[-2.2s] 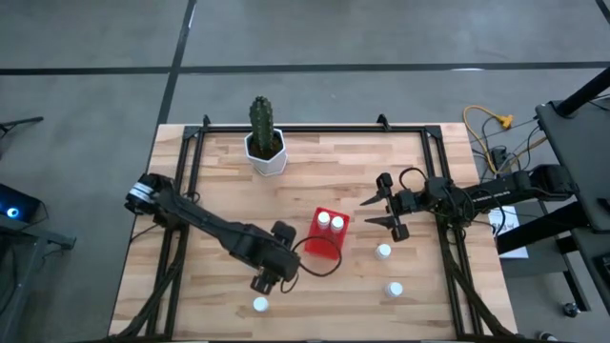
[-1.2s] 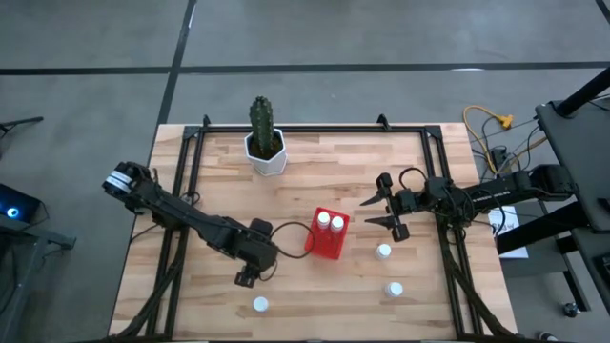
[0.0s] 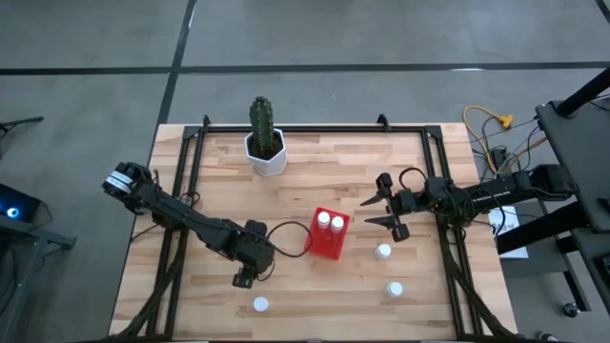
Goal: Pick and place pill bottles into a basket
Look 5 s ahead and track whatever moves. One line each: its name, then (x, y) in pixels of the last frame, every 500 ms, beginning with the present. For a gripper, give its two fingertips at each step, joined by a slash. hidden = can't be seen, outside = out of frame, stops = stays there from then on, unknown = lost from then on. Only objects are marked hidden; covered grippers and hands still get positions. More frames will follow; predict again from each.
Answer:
robot's left gripper: (264, 253)/(260, 271) (260, 251)/(256, 269) (262, 252)/(259, 270) (262, 253)/(259, 269) (263, 257)/(260, 266) (271, 253)/(268, 262) (286, 244)/(283, 253) (311, 239)/(307, 248) (323, 235)/(319, 244) (328, 230)/(324, 238) (329, 227)/(325, 235)

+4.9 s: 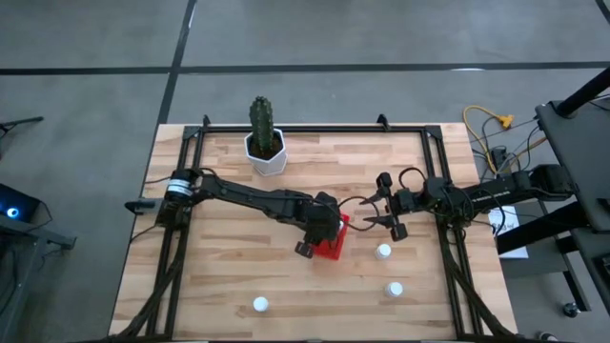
robot's left gripper: (329, 228)/(325, 236) (328, 226)/(325, 234) (327, 227)/(324, 234) (326, 227)/(323, 235) (329, 223)/(325, 233) (332, 224)/(327, 235) (330, 222)/(326, 233) (319, 217)/(316, 229) (299, 216)/(297, 229) (291, 214)/(289, 227) (291, 214)/(288, 227)
robot's right gripper: (363, 218)/(359, 204) (363, 218)/(359, 204) (363, 218)/(359, 204) (363, 218)/(359, 204) (363, 218)/(359, 204) (363, 218)/(359, 205) (362, 221)/(358, 208) (361, 232)/(356, 219) (365, 242)/(358, 230) (371, 253)/(364, 242) (375, 258)/(369, 246)

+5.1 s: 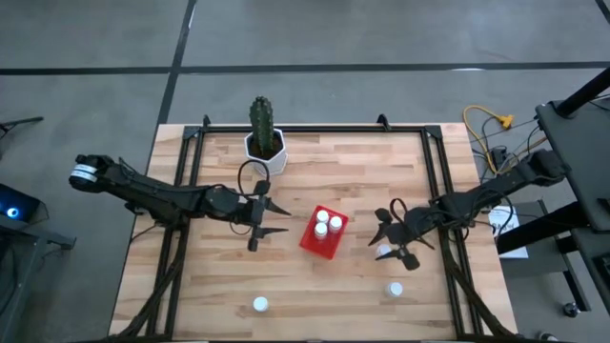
white pill bottle: (382, 252) (382, 252) (382, 252) (382, 252) (382, 252) (382, 252) (377, 252) (365, 244) (349, 232) (336, 235) (330, 237)
robot's right gripper: (375, 259)/(369, 247) (377, 263)/(371, 250) (381, 261)/(375, 249) (379, 260)/(374, 247) (379, 260)/(373, 246) (381, 261)/(375, 245) (380, 258)/(376, 249) (363, 251)/(359, 241) (351, 235)/(348, 225) (334, 241)/(330, 231) (330, 242)/(326, 233)

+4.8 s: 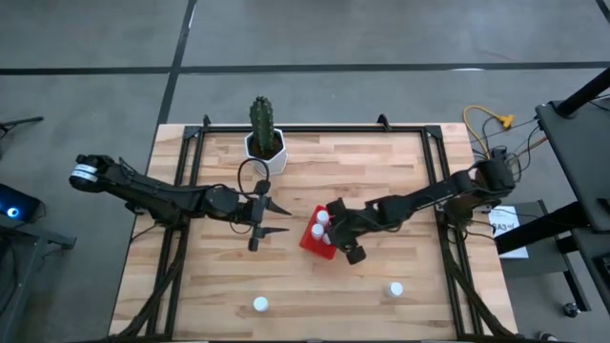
robot's right gripper: (330, 244)/(326, 234) (333, 239)/(330, 230) (333, 238)/(329, 223) (333, 234)/(329, 221) (334, 234)/(330, 221) (346, 253)/(340, 239) (373, 285)/(364, 272) (388, 298)/(380, 284) (394, 301)/(386, 288) (397, 300)/(390, 287) (392, 292)/(387, 284)

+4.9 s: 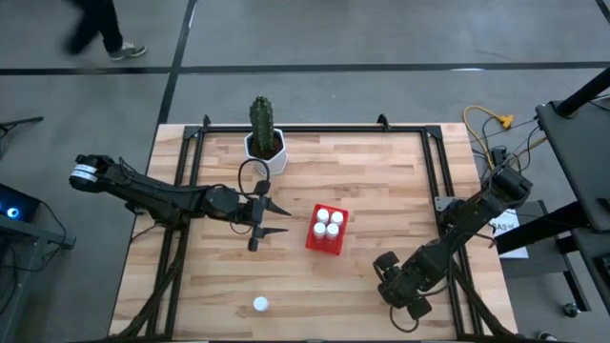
robot's right gripper: (396, 298)/(390, 288) (363, 274)/(359, 266) (339, 253)/(334, 244) (334, 249)/(330, 241) (332, 250)/(328, 241) (332, 251)/(328, 243) (334, 250)/(329, 241) (334, 251)/(329, 241) (333, 251)/(329, 240) (325, 249)/(321, 237) (339, 237)/(337, 225)

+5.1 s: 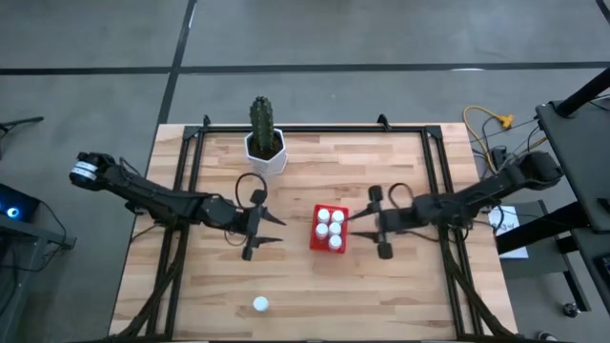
robot's left gripper: (286, 224)/(284, 237) (281, 225)/(279, 238) (273, 223)/(270, 236) (266, 235)/(261, 248) (280, 256)/(274, 268) (280, 277)/(273, 288) (280, 293)/(272, 304) (277, 296)/(267, 310) (275, 297)/(262, 318) (275, 298)/(263, 319) (267, 300)/(260, 312)
robot's right gripper: (347, 233)/(345, 221) (373, 210)/(372, 201) (389, 207)/(388, 199) (391, 198)/(391, 198) stops

